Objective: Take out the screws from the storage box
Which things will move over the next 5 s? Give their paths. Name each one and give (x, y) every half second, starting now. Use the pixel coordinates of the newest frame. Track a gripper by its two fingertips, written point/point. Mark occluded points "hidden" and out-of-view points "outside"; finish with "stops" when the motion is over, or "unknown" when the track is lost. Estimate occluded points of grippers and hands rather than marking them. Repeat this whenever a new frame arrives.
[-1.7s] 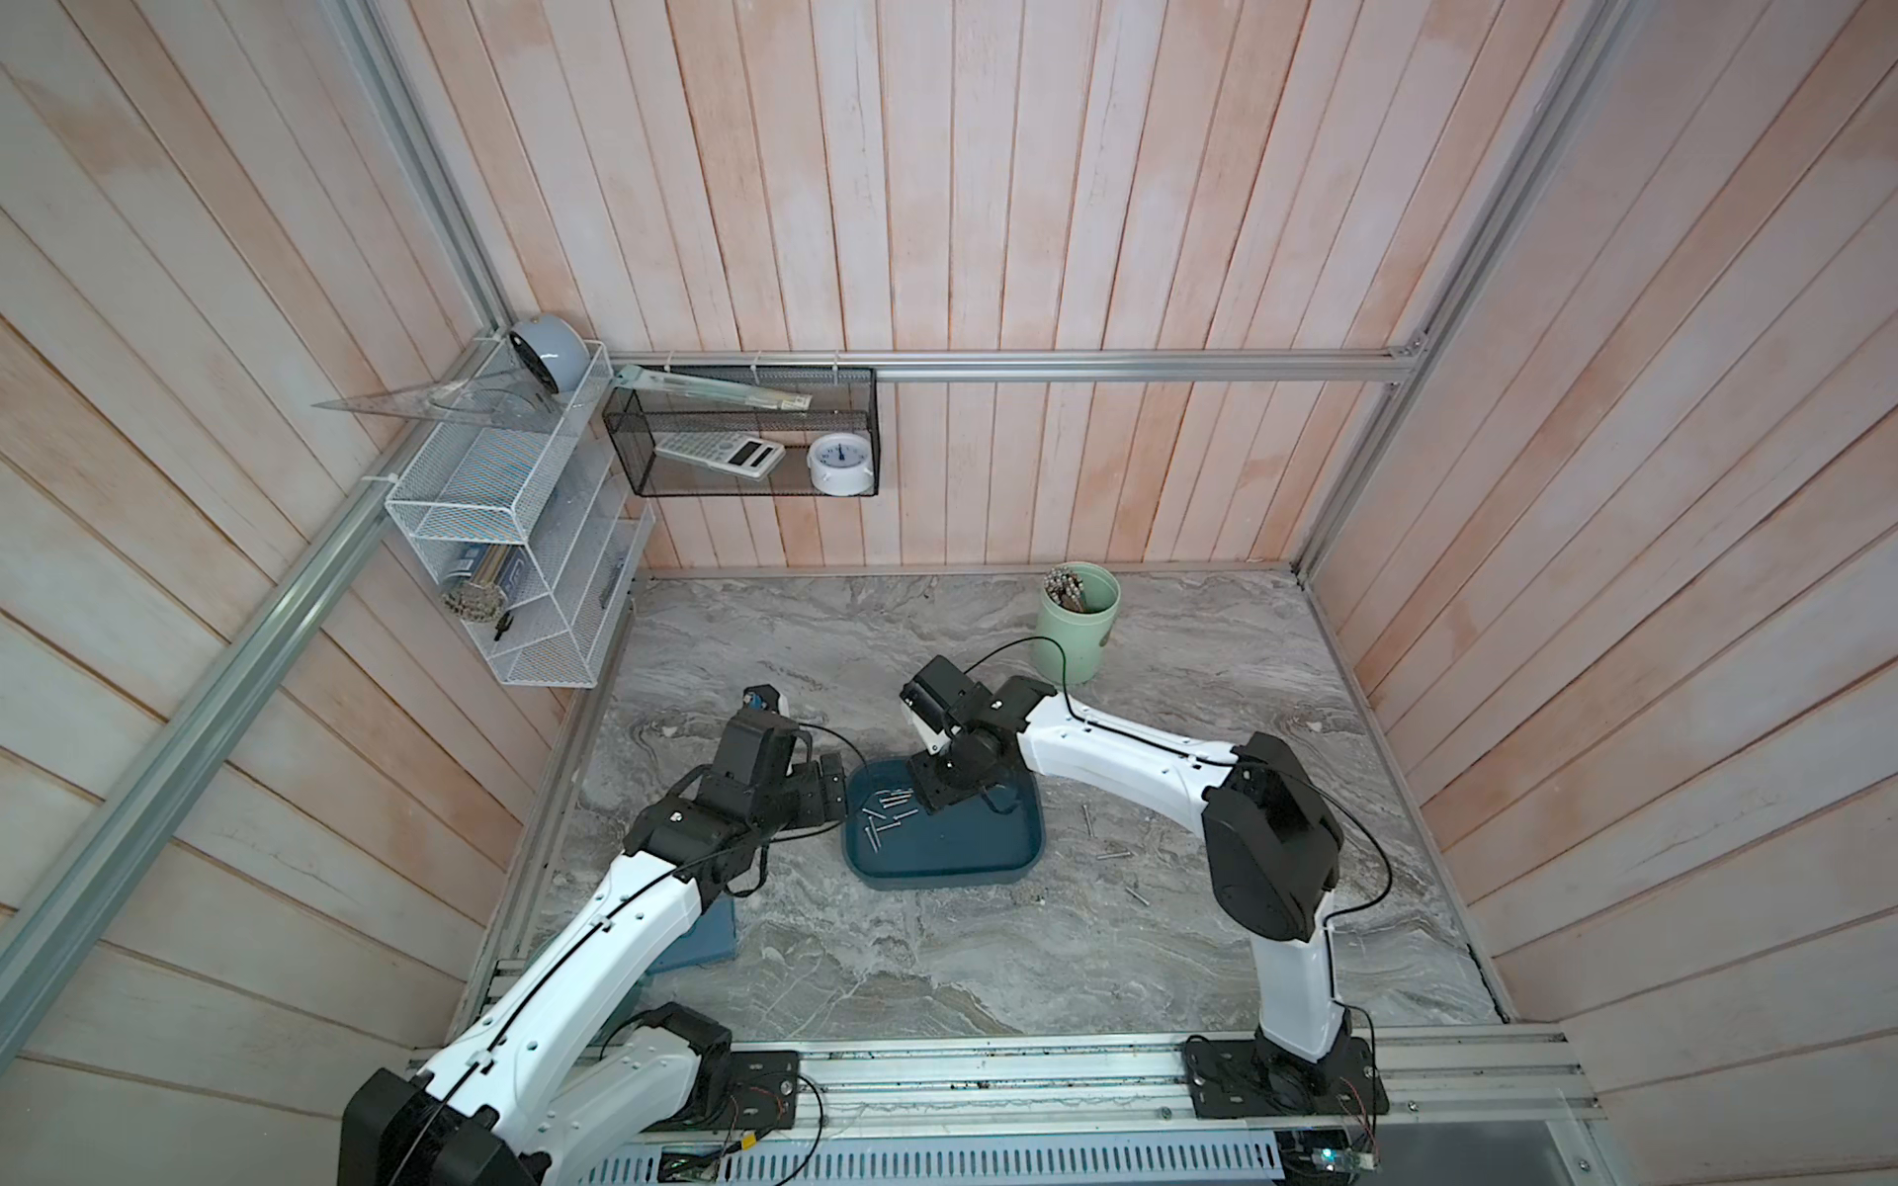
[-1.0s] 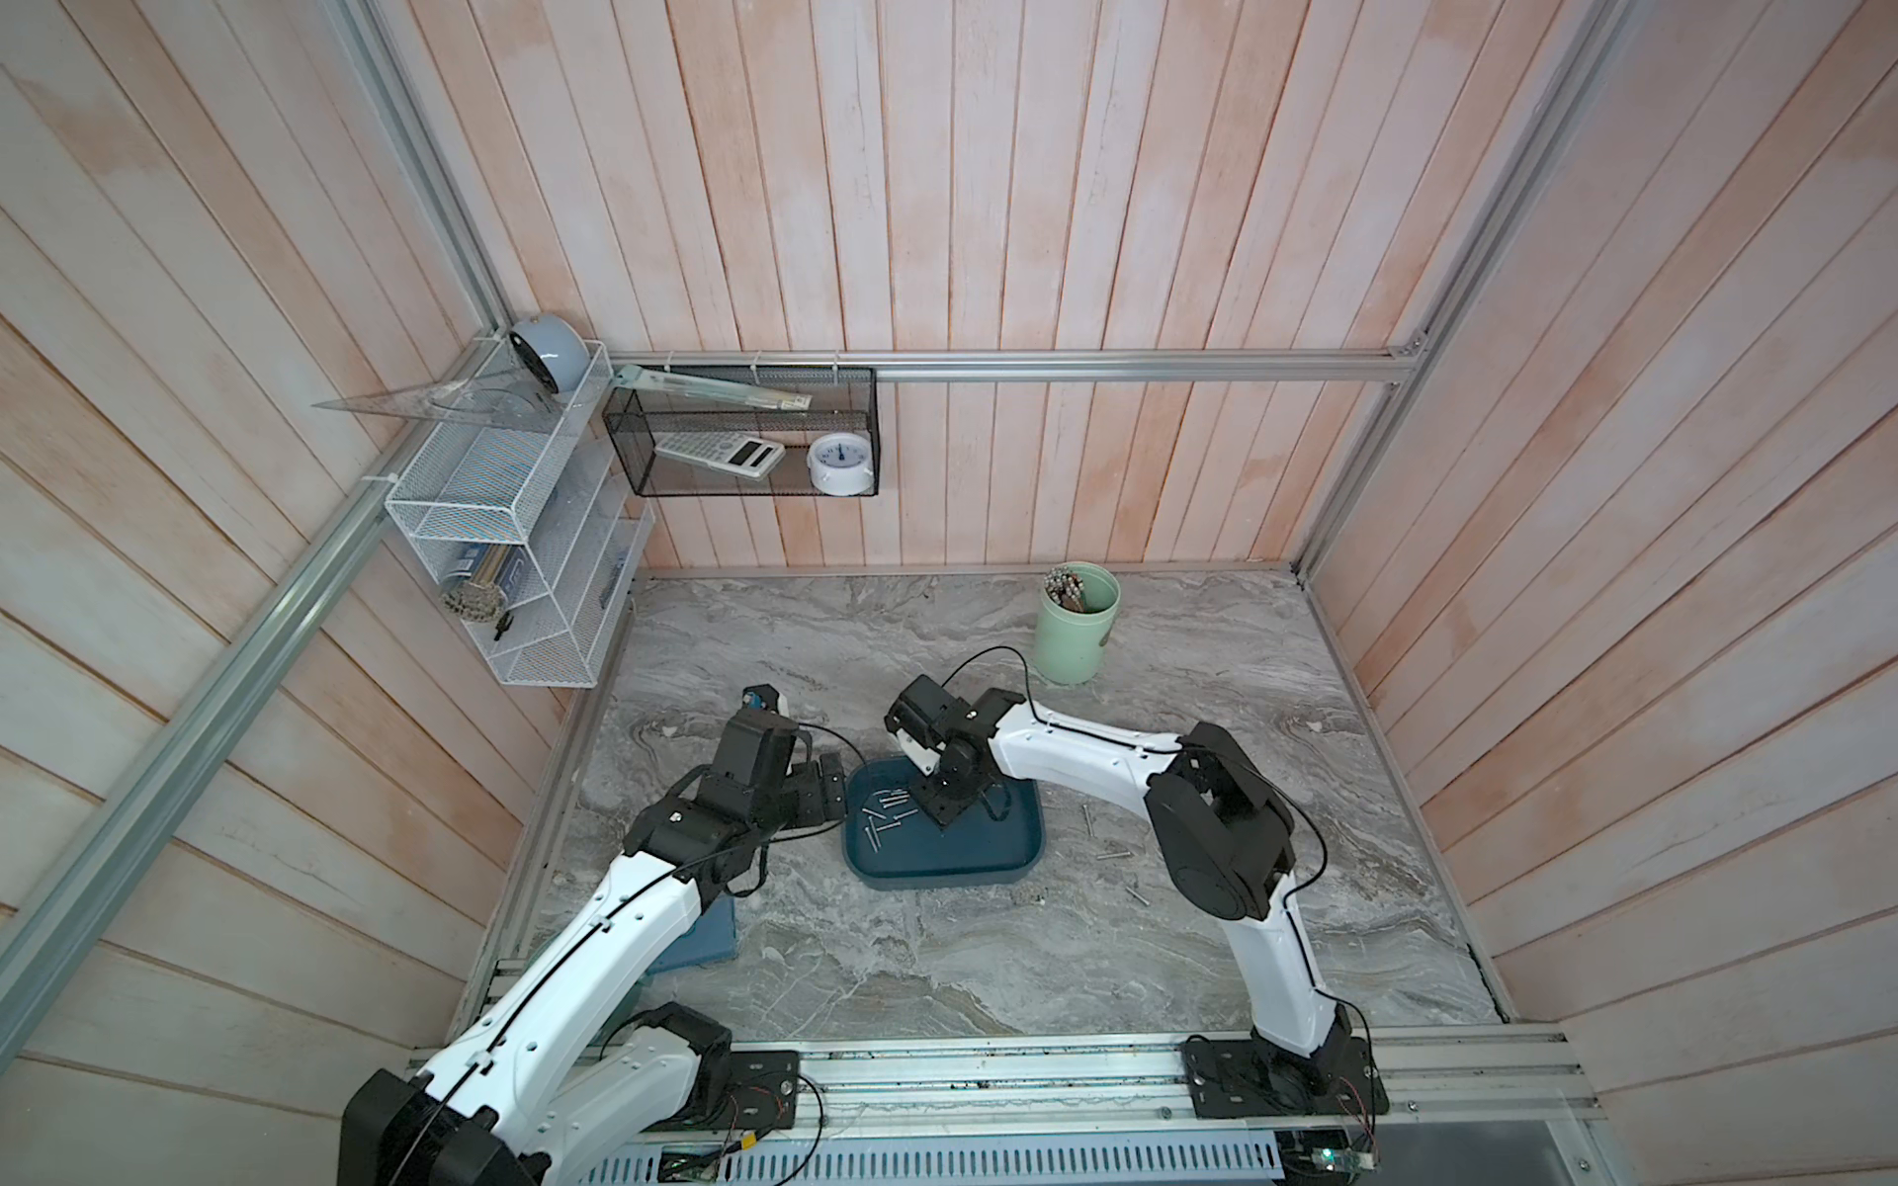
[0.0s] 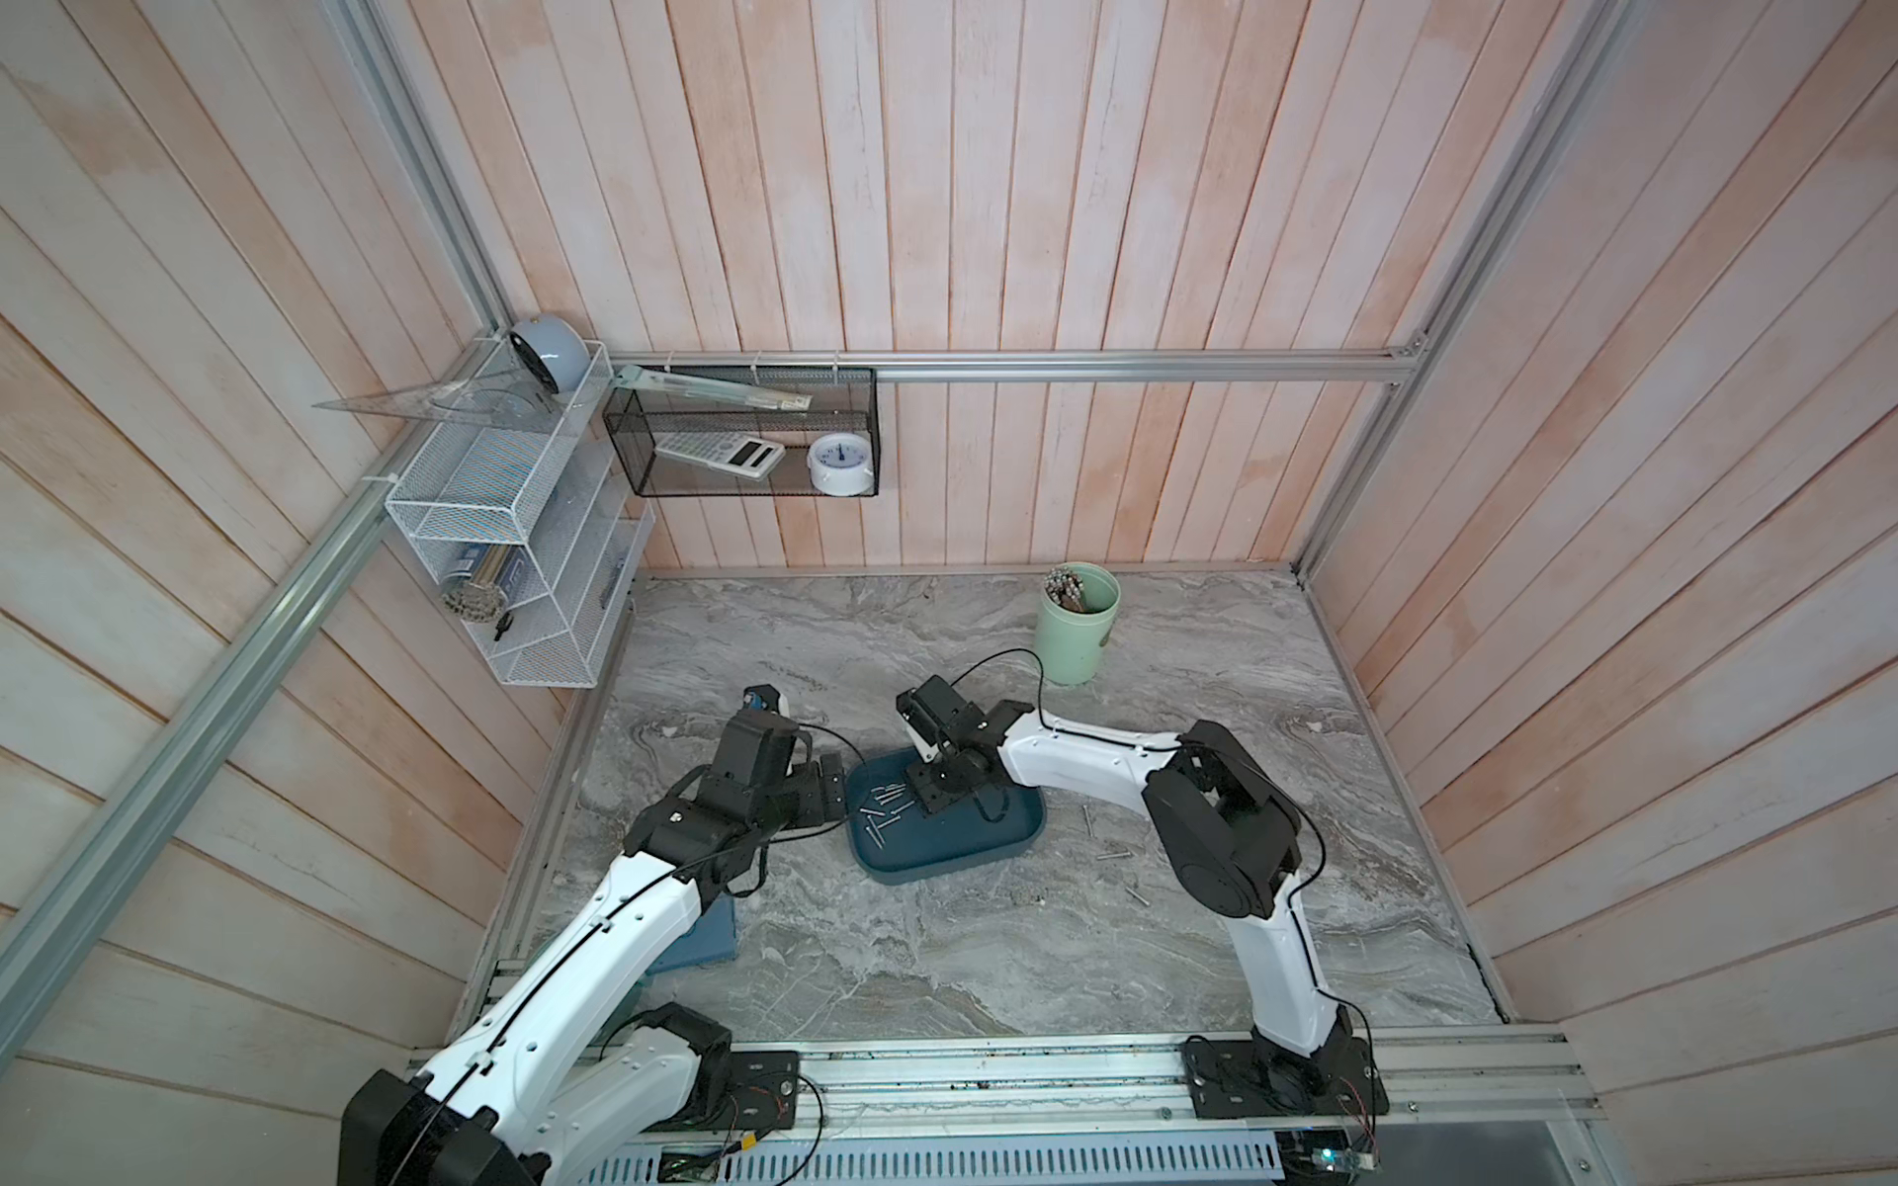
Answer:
robot's right gripper: (913, 797)/(947, 777) (905, 789)/(946, 775) (913, 787)/(950, 778) (923, 785)/(964, 780) (931, 789)/(970, 794) (923, 796)/(955, 805) (934, 804)/(940, 806) (941, 791)/(946, 791) (942, 795)/(955, 794) (946, 793)/(952, 793) (954, 783)/(960, 783)

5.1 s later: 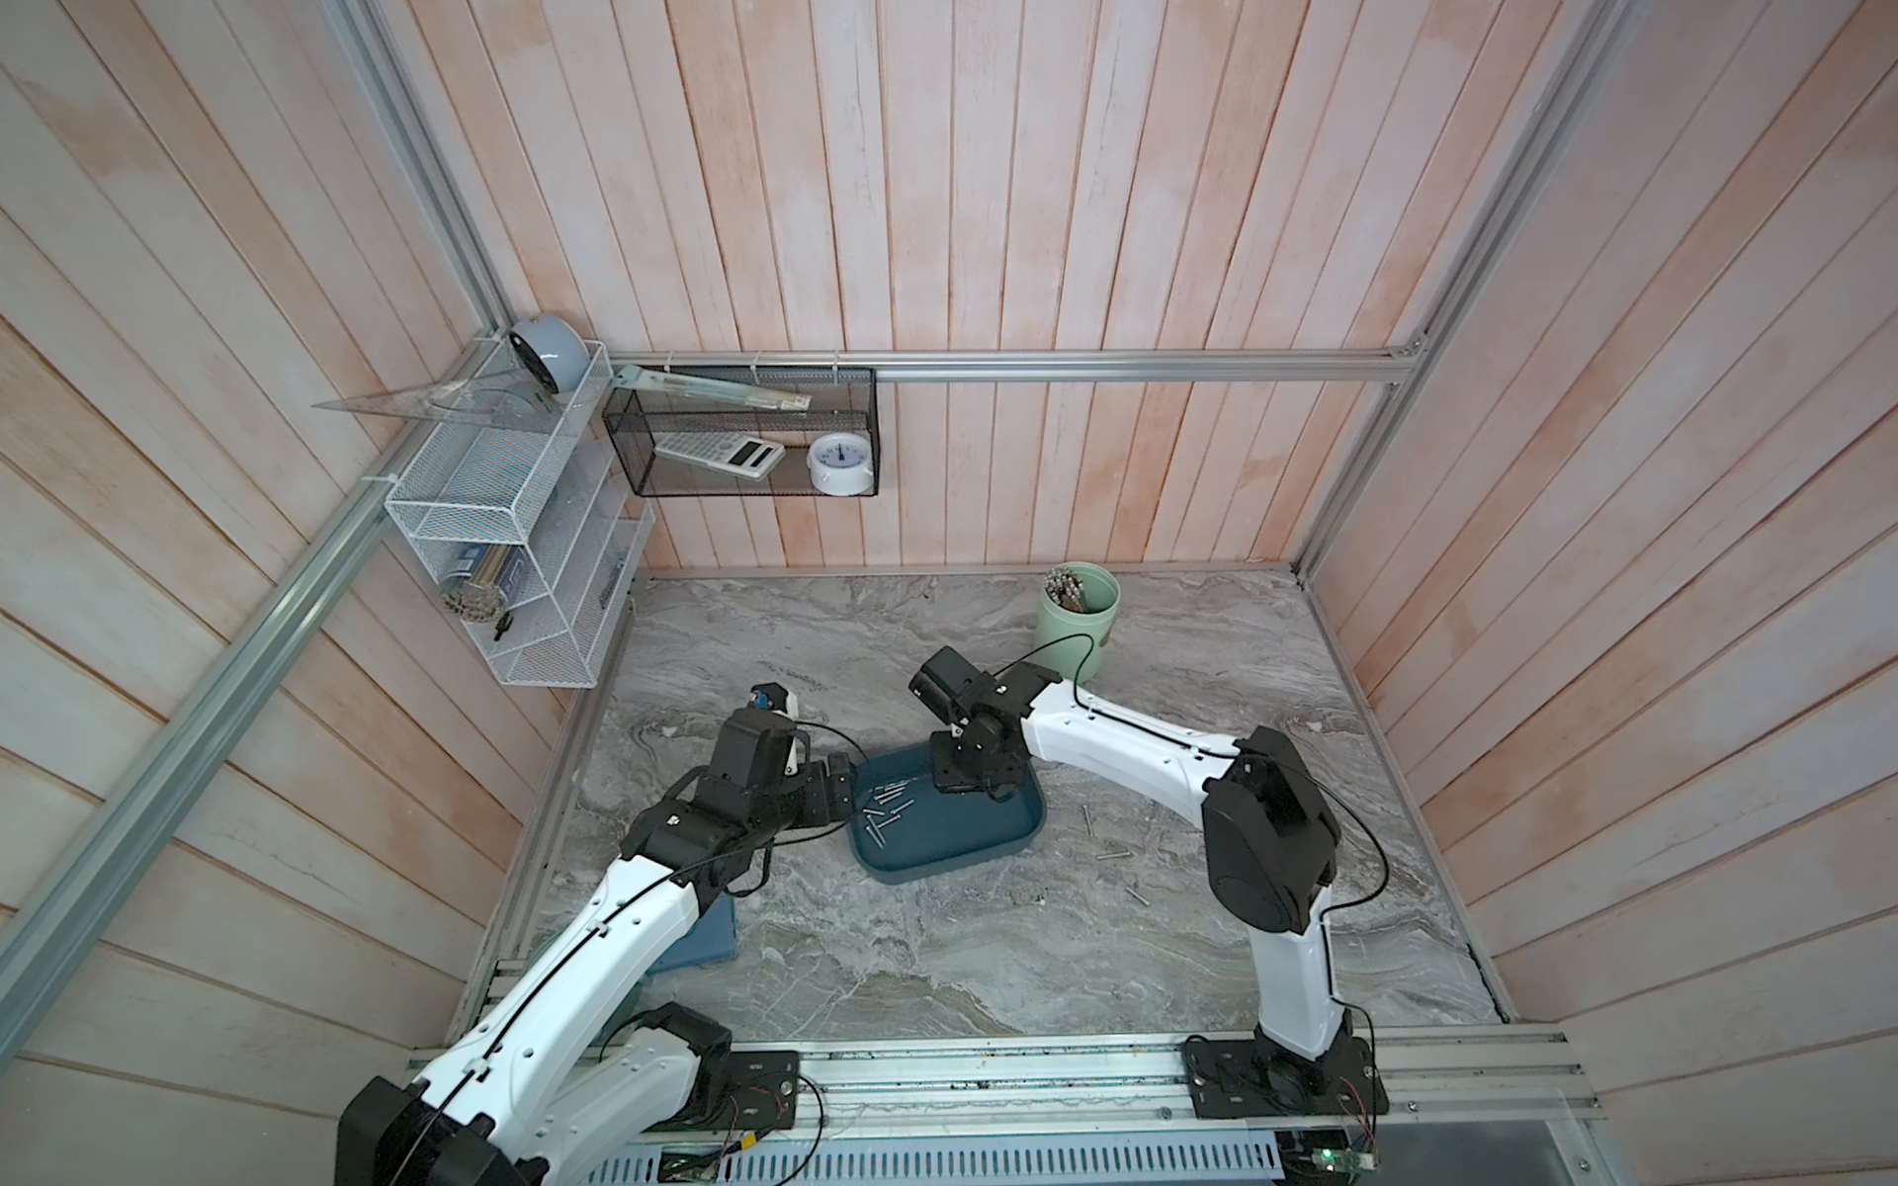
robot's right gripper: (957, 781)/(963, 781) (1049, 768)/(1055, 768) (1099, 796)/(1106, 797) (1099, 817)/(1106, 817) (1097, 817)/(1115, 819) (1098, 773)/(1126, 778) (982, 745)/(1019, 750) (888, 781)/(925, 783) (882, 789)/(915, 795) (884, 807)/(914, 813) (892, 806)/(909, 809)

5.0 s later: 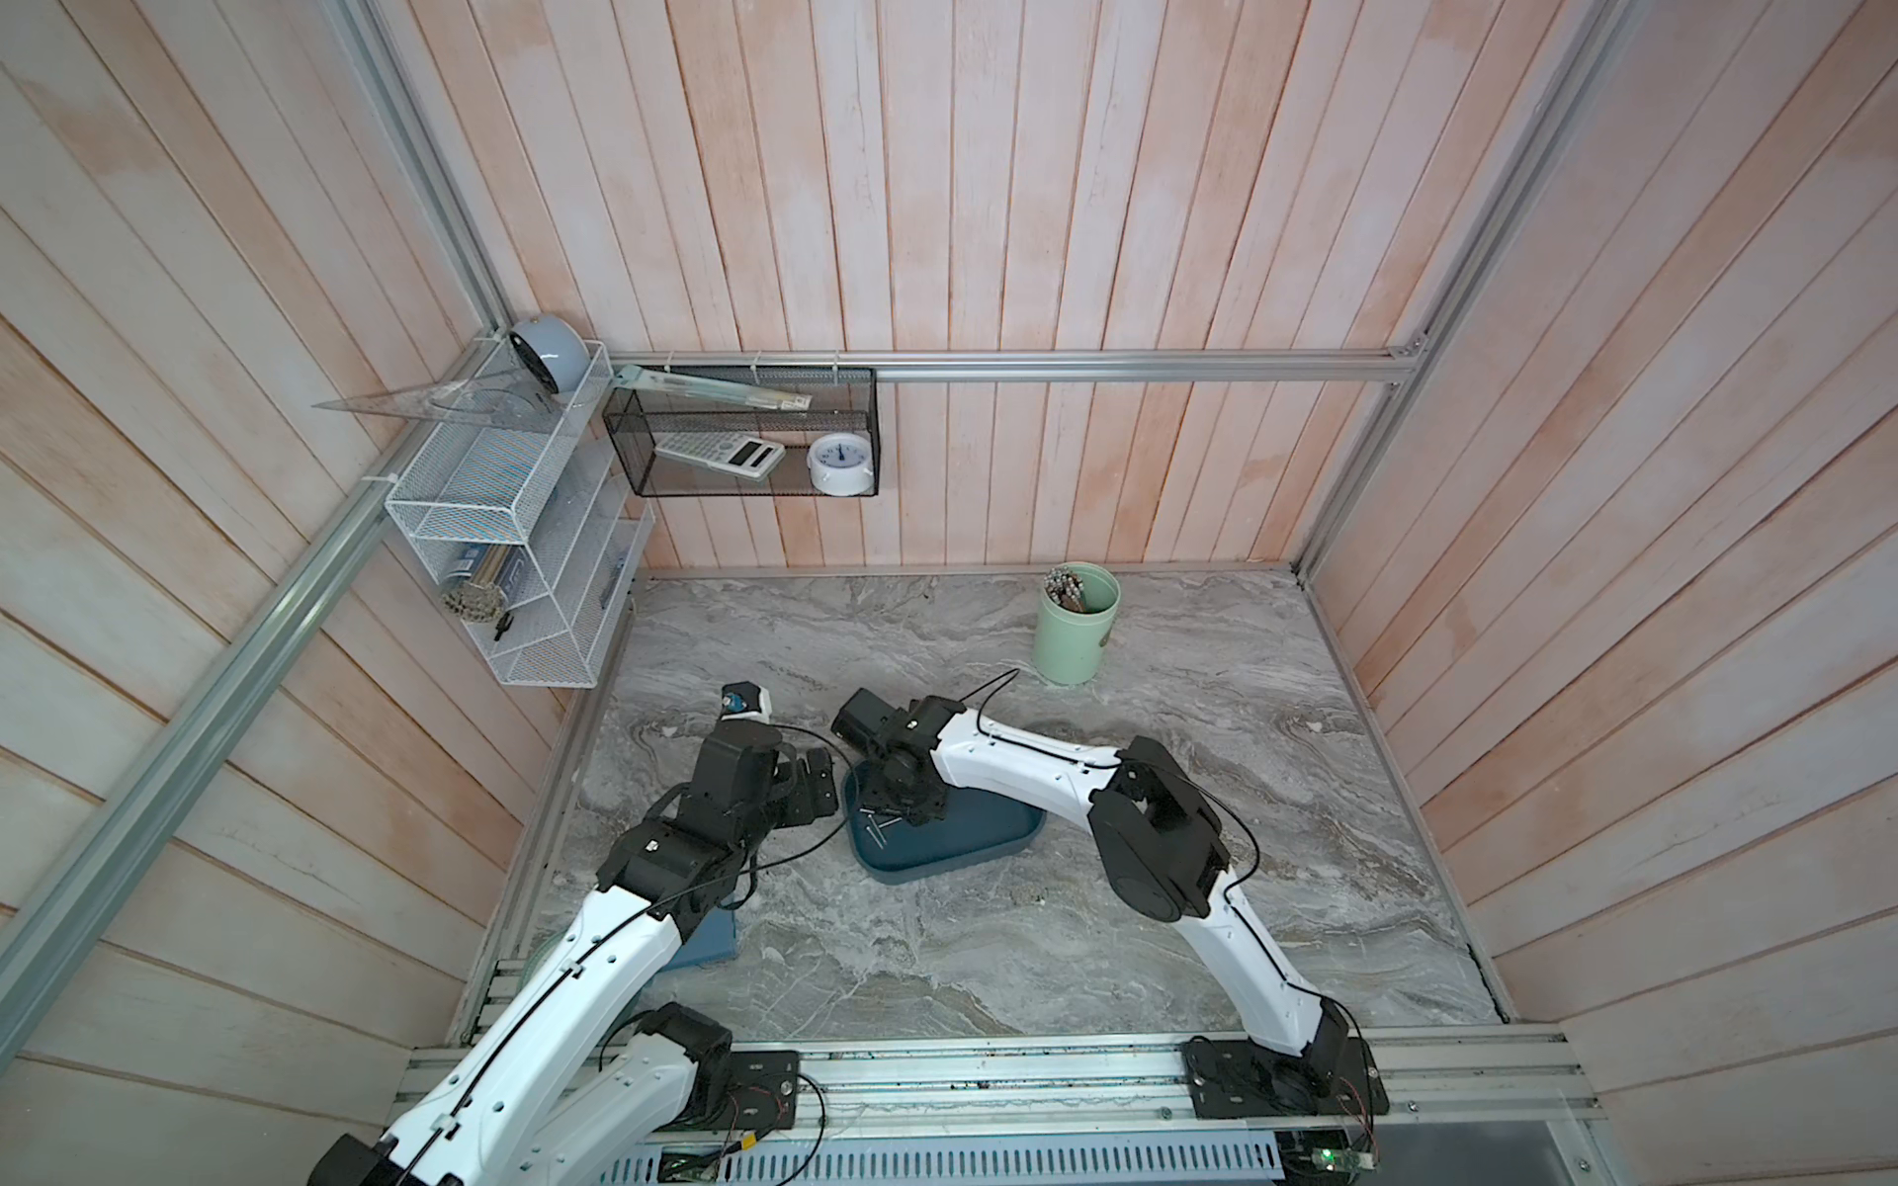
robot's right gripper: (892, 806)/(909, 809) (921, 796)/(925, 796) (930, 794)/(938, 794) (947, 796)/(952, 796) (943, 783)/(948, 783) (1069, 751)/(1075, 751) (1090, 785)/(1096, 785) (1093, 822)/(1100, 822) (1089, 822)/(1104, 823) (1086, 796)/(1101, 797) (988, 744)/(1002, 747)

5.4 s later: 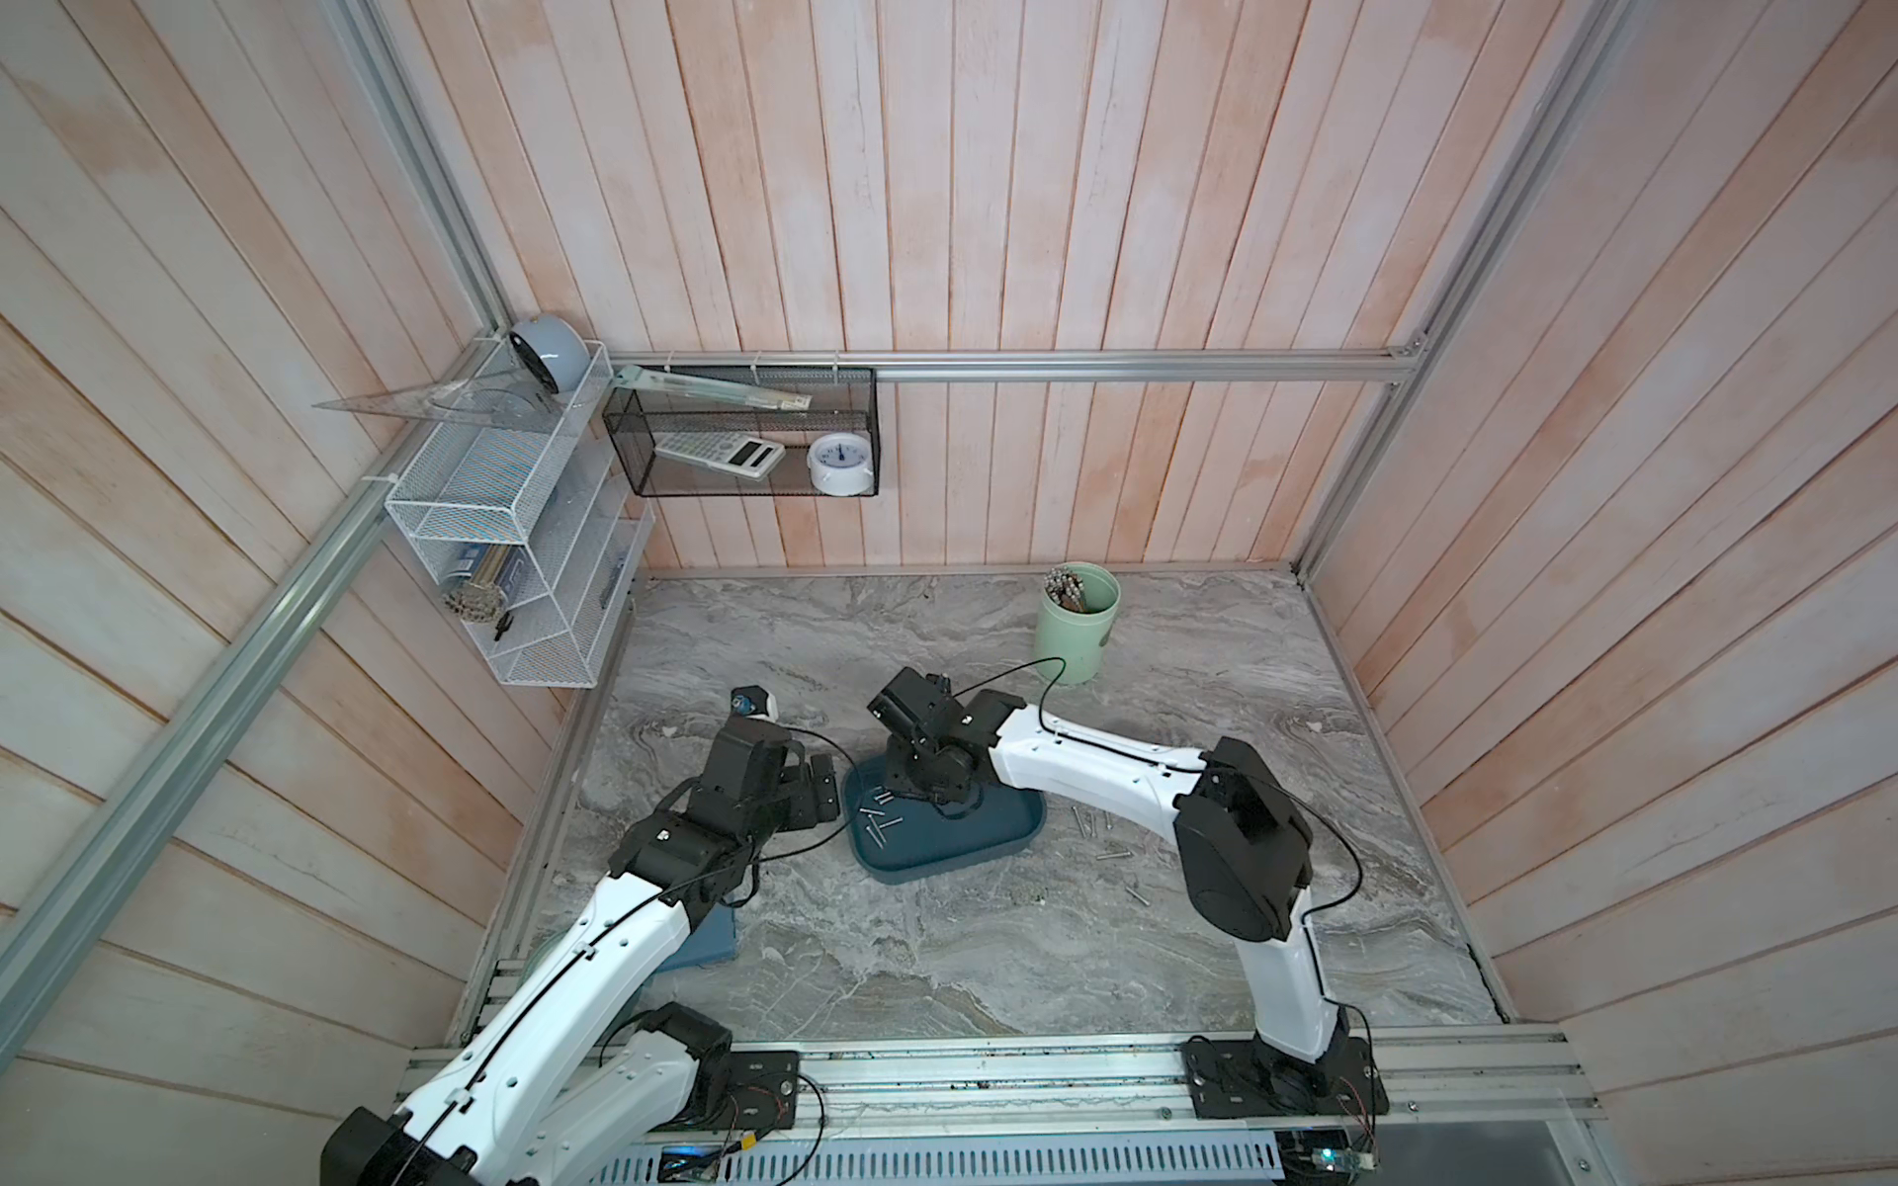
robot's right gripper: (898, 780)/(915, 784) (881, 777)/(901, 784) (880, 789)/(900, 795) (890, 798)/(898, 800) (905, 802)/(913, 804) (924, 801)/(935, 802) (935, 799)/(941, 799) (927, 768)/(932, 769) (991, 765)/(996, 766) (1110, 768)/(1117, 769) (1099, 808)/(1107, 808)

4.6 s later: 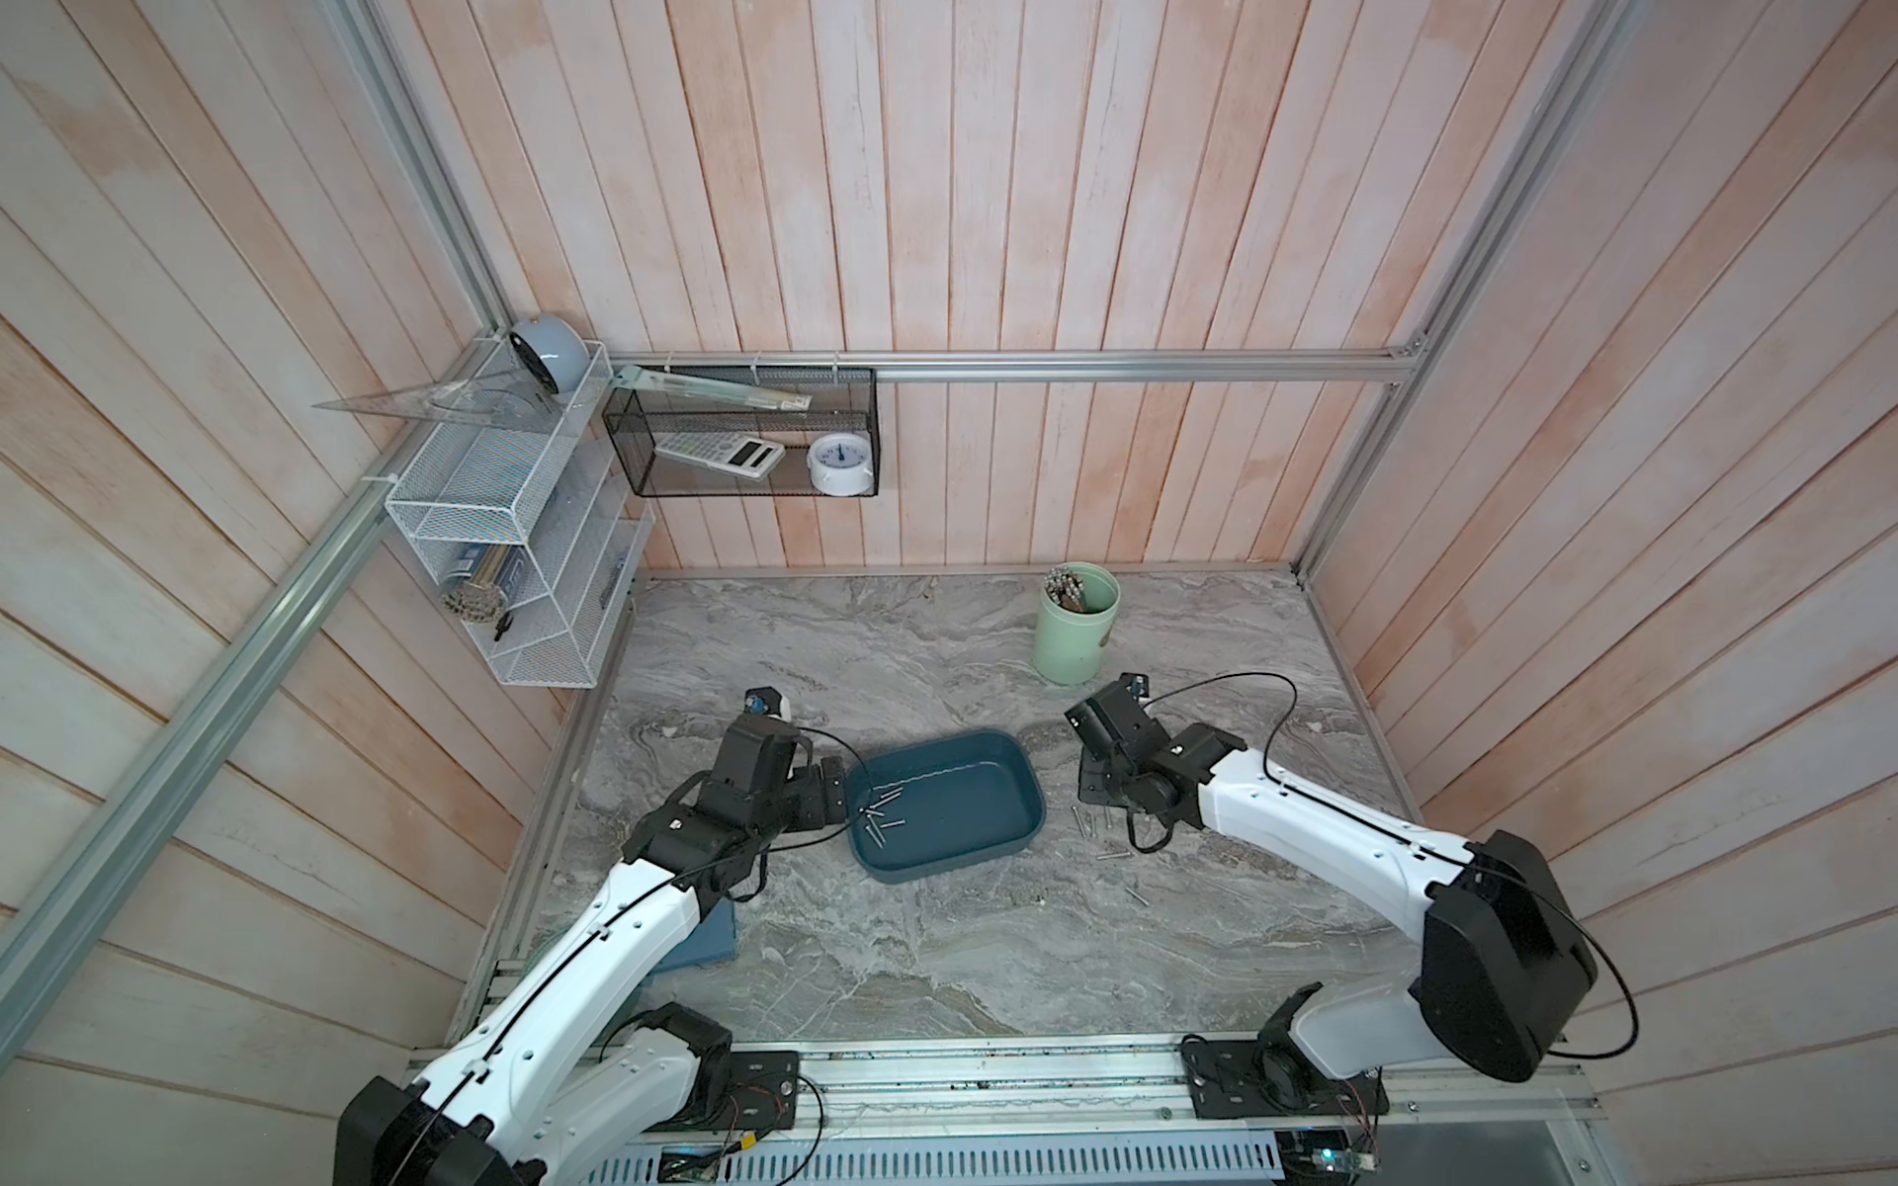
robot's right gripper: (1109, 774)/(1115, 775) (1100, 816)/(1107, 816) (1098, 819)/(1110, 819) (1099, 772)/(1117, 774) (944, 750)/(965, 756) (882, 780)/(905, 784) (874, 798)/(897, 801) (875, 796)/(895, 799) (892, 802)/(897, 802) (932, 800)/(939, 799) (942, 802)/(947, 801)

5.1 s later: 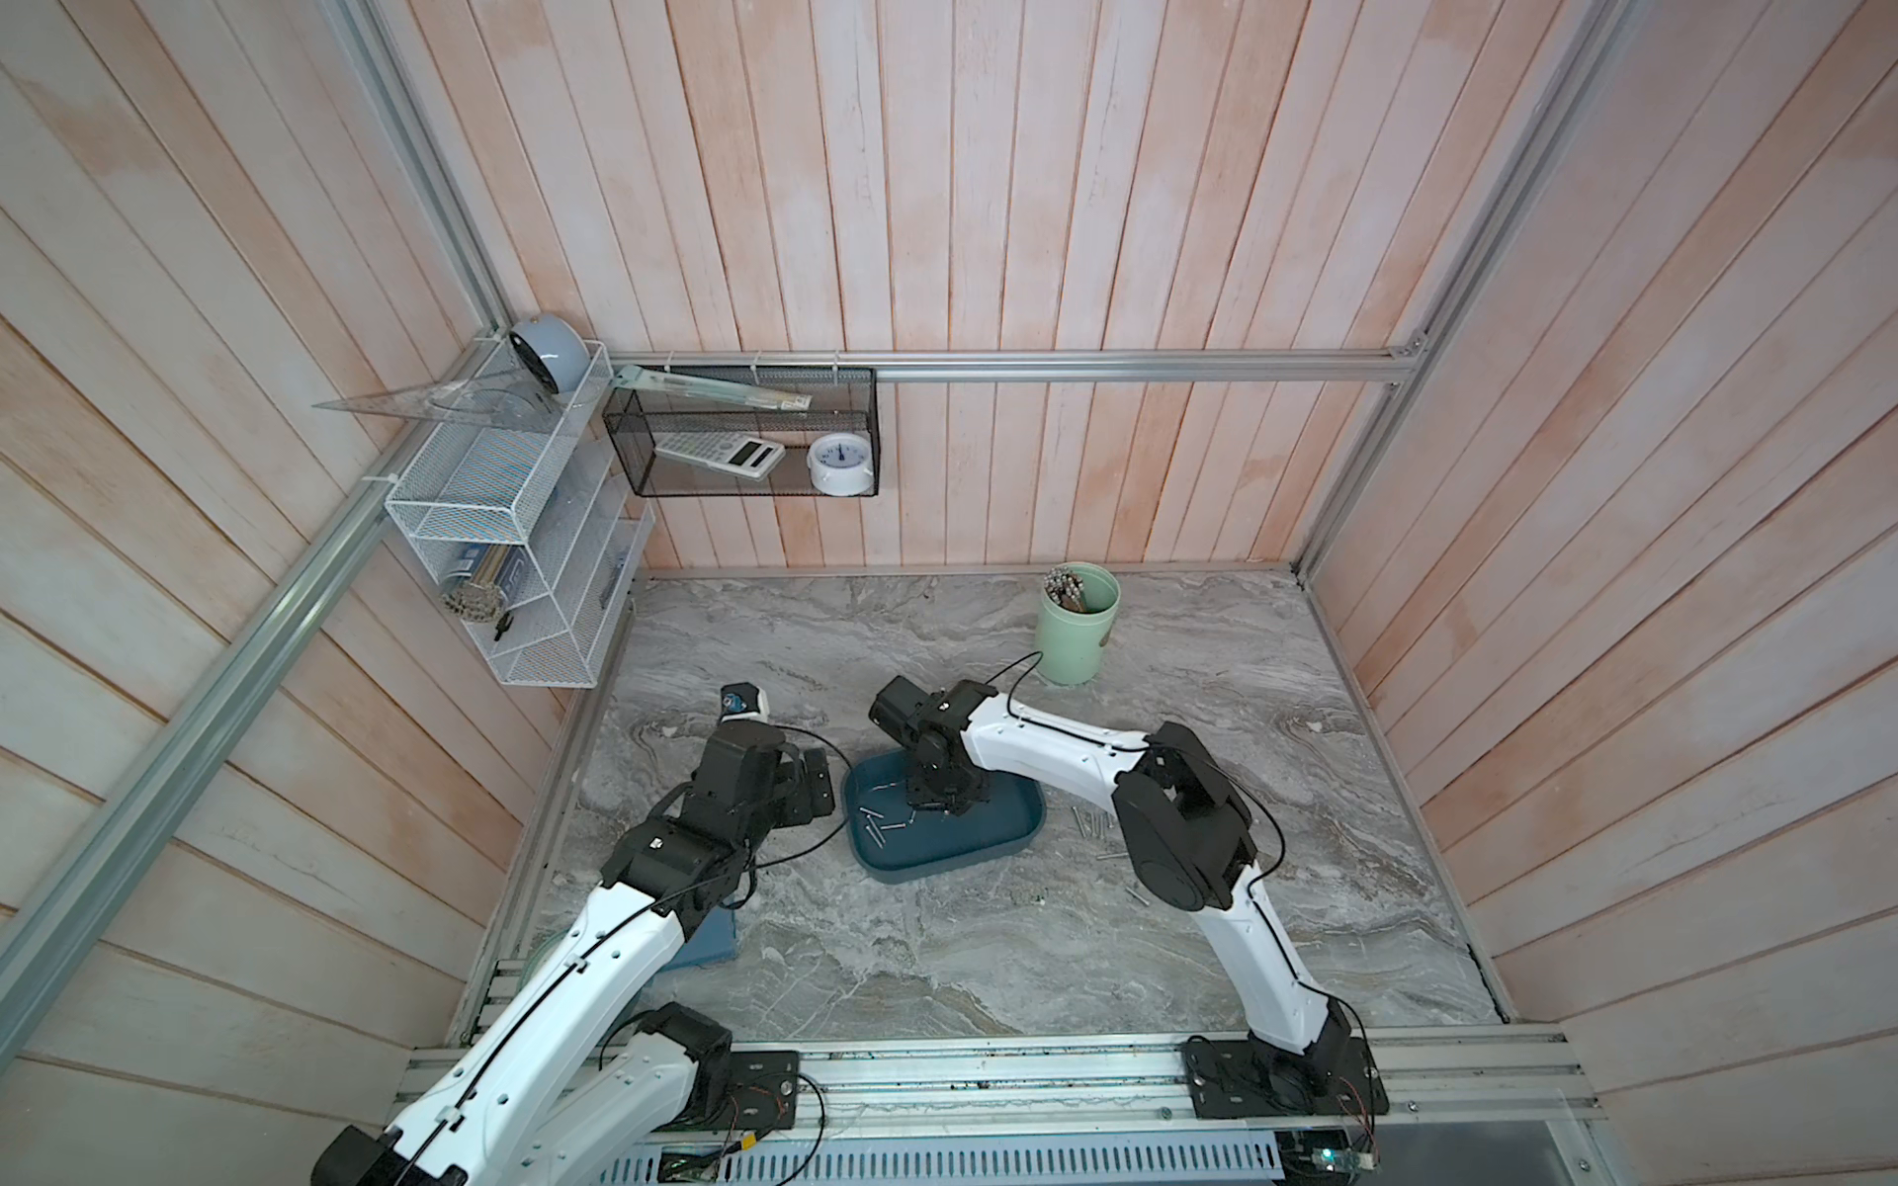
robot's right gripper: (942, 800)/(947, 800) (920, 771)/(925, 772) (1005, 748)/(1010, 747) (1094, 774)/(1100, 774) (1089, 814)/(1094, 814) (1084, 821)/(1095, 821) (1084, 807)/(1098, 807) (1035, 765)/(1077, 765) (1001, 756)/(1040, 754) (1003, 756)/(1024, 754) (1009, 777)/(1014, 777)

